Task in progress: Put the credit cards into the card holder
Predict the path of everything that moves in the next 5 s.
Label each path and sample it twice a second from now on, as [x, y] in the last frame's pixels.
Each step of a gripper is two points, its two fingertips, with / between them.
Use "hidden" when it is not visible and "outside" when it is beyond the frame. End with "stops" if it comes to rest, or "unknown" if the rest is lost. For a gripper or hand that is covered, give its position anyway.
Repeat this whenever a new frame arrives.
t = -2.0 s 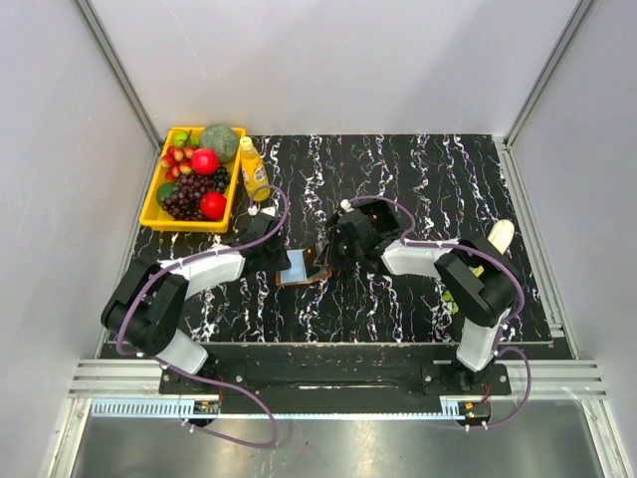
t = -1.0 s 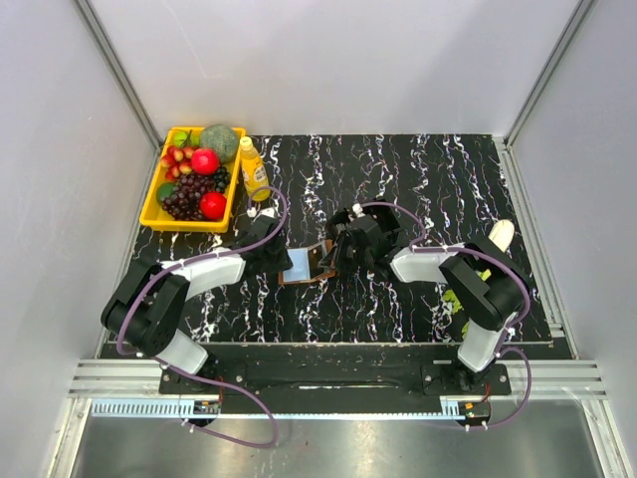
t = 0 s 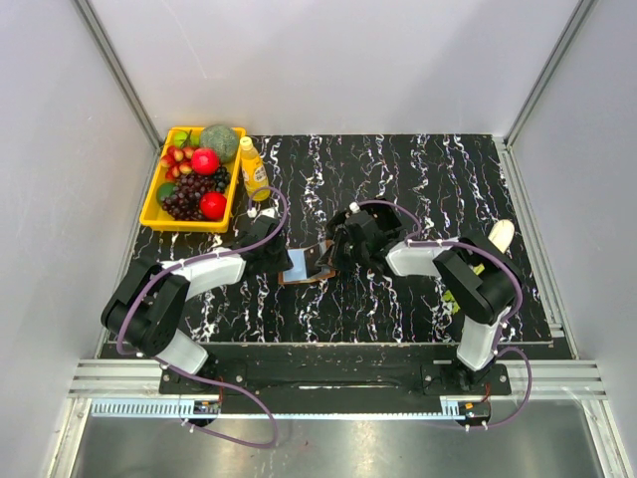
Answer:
black credit card: [318, 259] [315, 260] [314, 259] [313, 260] [311, 261] [310, 262] [308, 263] [306, 264] [304, 266] stops
robot's left gripper: [287, 266]/[290, 265] [284, 266]/[288, 265] [284, 266]/[288, 265] [282, 267]/[287, 266] [281, 271]/[285, 270] [278, 285]/[284, 283] stops
robot's right gripper: [318, 264]/[318, 264] [314, 264]/[314, 264] [312, 262]/[312, 262] [314, 265]/[314, 265] [312, 266]/[312, 266] [311, 266]/[311, 266] [309, 270]/[309, 270] [301, 270]/[301, 270] [300, 272]/[308, 274] [305, 268]/[312, 268] [303, 270]/[305, 270]

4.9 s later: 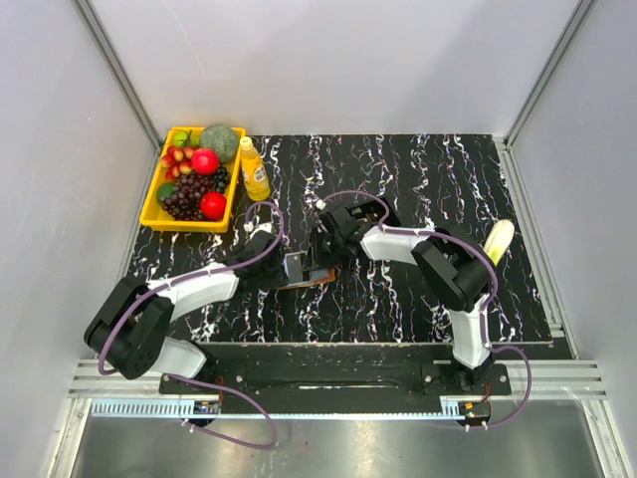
brown card holder: [305, 269] [304, 269] [302, 270] [301, 271] [300, 272] [300, 273] [300, 273] [299, 274] stops
black credit card: [301, 266] [299, 267] [297, 269] [295, 270] [293, 272] [293, 273] [293, 274] stops
robot's left gripper: [280, 281]/[286, 280] [280, 281]/[286, 280] [281, 281]/[288, 279] [280, 283]/[287, 281] [277, 284]/[285, 282] [265, 285]/[276, 282] [269, 283]/[279, 280] [270, 284]/[278, 281] [269, 287]/[275, 285] stops
robot's right gripper: [304, 269]/[306, 269] [297, 269]/[305, 269] [294, 269]/[306, 269] [290, 269]/[303, 270] [287, 272]/[300, 273] stops

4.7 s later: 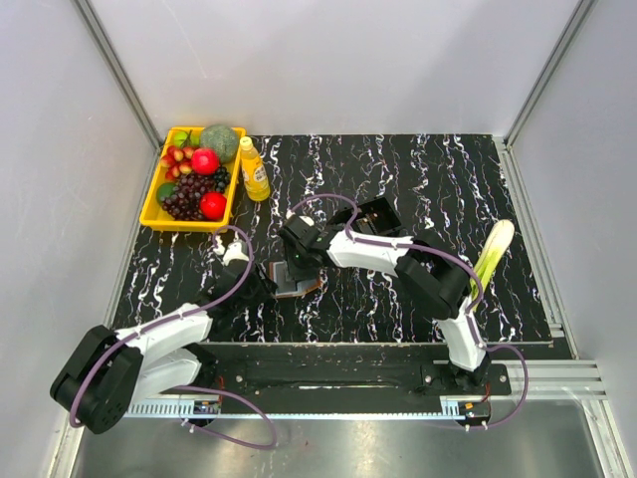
brown card holder: [296, 278] [296, 276] [296, 276] [296, 276] [296, 276] [298, 275] [301, 274] [303, 273] [305, 273] [311, 271] [316, 269]
robot's left gripper: [269, 287]/[275, 285] [260, 291]/[267, 289] [249, 283]/[258, 279] [248, 289]/[257, 285] [248, 284]/[257, 279] [248, 283]/[258, 278] [249, 283]/[258, 278] [252, 283]/[262, 279] [264, 280]/[276, 275] [272, 267]/[280, 263] [284, 273]/[294, 269]
robot's right gripper: [287, 280]/[296, 280] [287, 273]/[302, 271] [278, 273]/[293, 268] [280, 278]/[293, 272] [280, 278]/[291, 273] [284, 275]/[291, 272] [293, 271]/[299, 268] [295, 267]/[306, 262] [293, 273]/[304, 268] [301, 273]/[310, 270] [306, 267]/[310, 266]

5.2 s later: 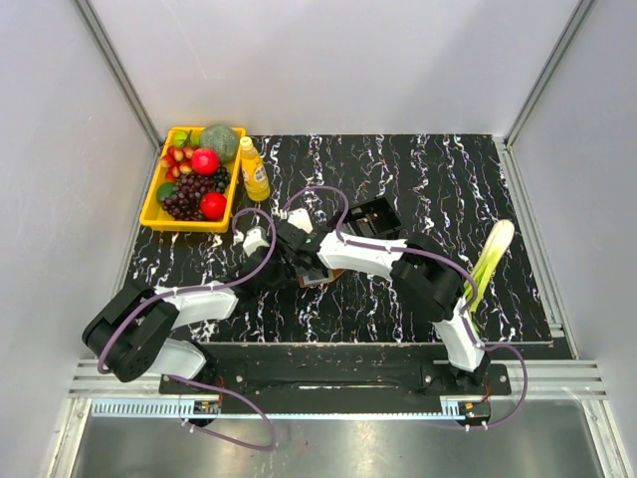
brown card holder: [318, 268] [326, 265] [331, 261] [332, 259] [332, 262] [331, 263] [330, 261] [326, 260] [315, 262] [303, 264] [295, 266]
robot's left gripper: [284, 273]/[294, 270] [287, 273]/[296, 269] [298, 272]/[308, 268] [306, 266]/[316, 263] [322, 260]/[331, 257] [329, 256]/[339, 253] [330, 259]/[340, 257] [330, 260]/[339, 257] [318, 264]/[328, 261] [289, 256]/[297, 253] [295, 268]/[299, 267]
robot's right gripper: [308, 267]/[312, 265] [319, 259]/[324, 258] [325, 256]/[330, 255] [330, 253]/[334, 254] [324, 251]/[333, 251] [337, 239]/[349, 240] [344, 252]/[360, 253] [345, 262]/[358, 262] [337, 261]/[337, 261] [309, 268]/[309, 268] [312, 270]/[318, 271]

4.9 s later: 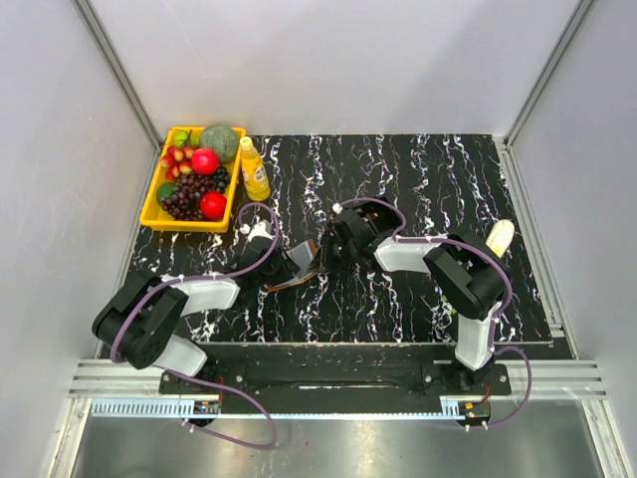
black card tray: [364, 223] [364, 225] [364, 227] [365, 227] [365, 228] [361, 231] [357, 234] [347, 239] stops
robot's right gripper: [309, 269]/[311, 270] [323, 222]/[335, 222] [351, 225]/[365, 223] [352, 222]/[368, 221] [344, 225]/[362, 223] [343, 234]/[356, 232] [338, 241]/[349, 239] [332, 245]/[336, 245] [333, 238]/[347, 235] [325, 251]/[340, 246] [333, 248]/[334, 247]

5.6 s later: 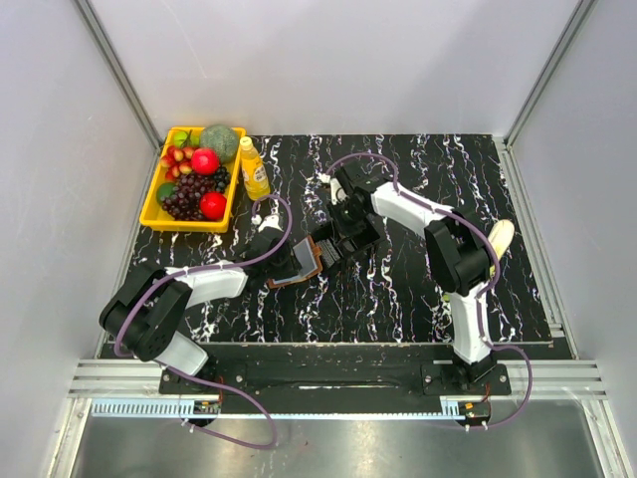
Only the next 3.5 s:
black card tray: [345, 241] [349, 239] [355, 236] stops
robot's right gripper: [337, 243]/[337, 243] [345, 237]/[345, 237] [353, 233]/[353, 233] [360, 226]/[360, 226] [355, 211]/[355, 211] [354, 228]/[369, 225] [353, 234]/[374, 226] [363, 230]/[364, 230]

